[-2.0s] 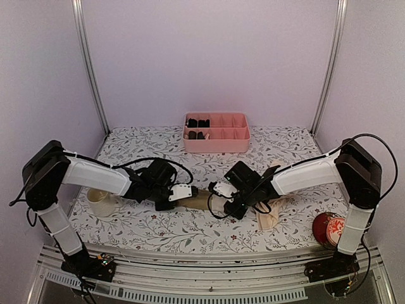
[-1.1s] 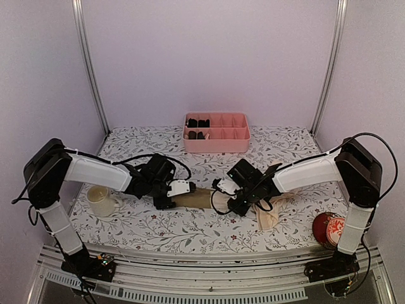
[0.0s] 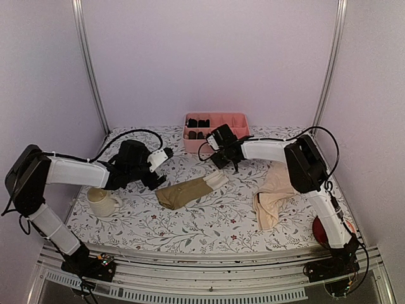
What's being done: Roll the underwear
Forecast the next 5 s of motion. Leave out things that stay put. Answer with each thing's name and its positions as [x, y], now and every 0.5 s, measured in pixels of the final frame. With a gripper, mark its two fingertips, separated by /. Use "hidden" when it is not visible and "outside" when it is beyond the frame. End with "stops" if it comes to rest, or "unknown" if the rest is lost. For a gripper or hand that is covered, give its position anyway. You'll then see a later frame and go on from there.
olive underwear with cream waistband: [190, 191] [193, 194] [197, 199] [201, 203] [202, 199] [202, 194] stops
robot's left gripper: [152, 155]/[165, 176] [152, 162]/[162, 183] [164, 172]/[170, 195] [176, 192]/[176, 218] [173, 179]/[176, 205] [173, 183]/[175, 209] [179, 201]/[174, 226] [195, 203]/[191, 219] [193, 215]/[193, 216] [190, 217]/[190, 217] [190, 217]/[190, 217]
robot's right gripper: [216, 161]/[227, 152] [231, 168]/[248, 154] [232, 189]/[250, 173] [221, 176]/[239, 161] [213, 177]/[229, 162] [205, 167]/[221, 153] [212, 155]/[230, 137] [232, 198]/[248, 176] [226, 211]/[238, 184] [220, 229]/[223, 201] [213, 232]/[214, 207]

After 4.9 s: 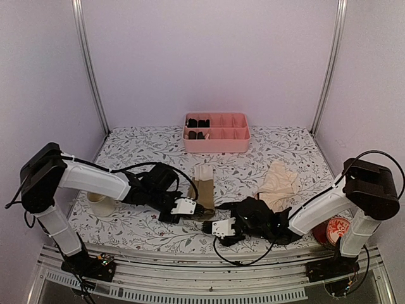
robot's left gripper: [190, 217]/[190, 217] [190, 217]/[190, 218] [190, 216]/[190, 216] [190, 206]/[186, 222] [186, 195]/[181, 219] [181, 210]/[175, 231] [186, 209]/[182, 226] [185, 216]/[185, 217] [183, 209]/[183, 210] [184, 210]/[183, 213] [185, 206]/[183, 218]
robot's right gripper: [215, 234]/[216, 208] [206, 227]/[206, 207] [202, 221]/[203, 210] [201, 222]/[201, 221] [202, 220]/[203, 219] [204, 219]/[204, 218] [204, 219]/[204, 218] [204, 218]/[204, 218] [204, 219]/[204, 218] [205, 222]/[207, 216] [207, 222]/[209, 216]

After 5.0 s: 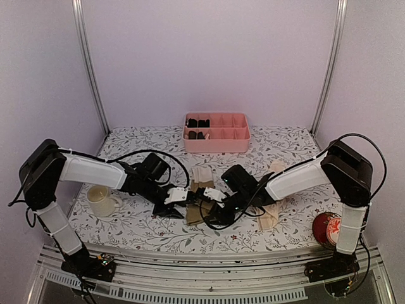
robot's left gripper: [185, 206]/[183, 218] [188, 214]/[183, 231] [191, 212]/[189, 225] [189, 220]/[188, 222] [189, 219]/[188, 222] [190, 210]/[189, 213] [188, 208]/[187, 210] [188, 208]/[187, 210] [188, 208]/[187, 210] [187, 204]/[187, 211] [176, 182]/[175, 206]
robot's right gripper: [207, 222]/[209, 216] [207, 220]/[209, 215] [207, 220]/[209, 215] [209, 223]/[212, 214] [213, 228]/[216, 211] [212, 229]/[213, 214] [203, 233]/[202, 220] [196, 225]/[196, 212] [199, 215]/[199, 207] [198, 212]/[198, 211] [197, 220]/[197, 219]

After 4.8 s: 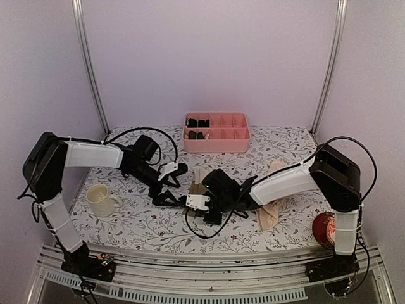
olive underwear with cream waistband: [202, 193] [202, 196] [202, 197] [203, 197] [207, 198] [210, 197] [210, 194] [209, 190] stops
robot's left gripper: [180, 187]/[179, 206] [181, 199]/[176, 225] [187, 211]/[183, 228] [191, 216]/[189, 222] [204, 221]/[204, 223] [204, 216]/[203, 217] [201, 210]/[201, 210] [200, 208]/[200, 208] [200, 207]/[200, 208] [200, 207]/[200, 208] [201, 201]/[199, 208]
robot's right gripper: [197, 216]/[197, 215] [197, 221]/[197, 220] [197, 221]/[197, 220] [198, 220]/[198, 219] [216, 224]/[220, 214] [233, 213]/[243, 191] [218, 220]/[224, 196] [211, 225]/[211, 209] [211, 214]/[211, 202] [211, 209]/[211, 204] [212, 209]/[213, 208]

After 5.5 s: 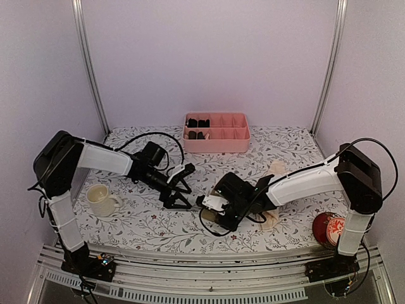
olive underwear with cream waistband: [218, 201] [220, 200] [222, 199] stops
robot's left gripper: [191, 192]/[190, 207] [190, 198]/[189, 222] [205, 205]/[202, 225] [214, 207]/[210, 221] [216, 207]/[214, 215] [219, 214]/[218, 216] [218, 215]/[218, 216] [219, 215]/[218, 216] [219, 216]/[219, 217] [218, 218]/[218, 219] [217, 216]/[216, 220]
robot's right gripper: [217, 222]/[218, 221] [219, 218]/[219, 217] [221, 217]/[221, 216] [221, 217]/[221, 216] [221, 216]/[221, 216] [228, 217]/[233, 207] [238, 191]/[252, 170] [228, 202]/[242, 175] [223, 227]/[224, 205] [224, 219]/[226, 206] [223, 216]/[224, 215]

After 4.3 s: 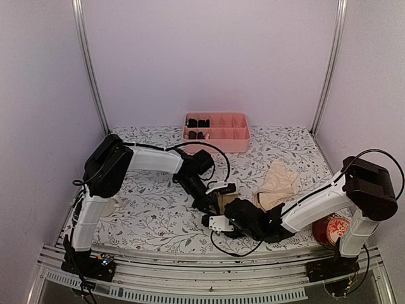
robot's left gripper: [218, 217]/[218, 218] [218, 218]/[218, 218] [208, 203]/[206, 220] [198, 194]/[196, 214] [207, 207]/[203, 225] [209, 213]/[206, 225] [209, 218]/[208, 220] [214, 218]/[214, 220] [215, 217]/[215, 219] stops
robot's right gripper: [225, 222]/[226, 206] [224, 216]/[225, 215] [220, 220]/[220, 219] [224, 217]/[224, 216] [220, 220]/[220, 220] [220, 224]/[220, 224] [220, 224]/[220, 224] [230, 220]/[234, 207] [239, 195]/[254, 170] [227, 213]/[237, 186] [225, 228]/[226, 209]

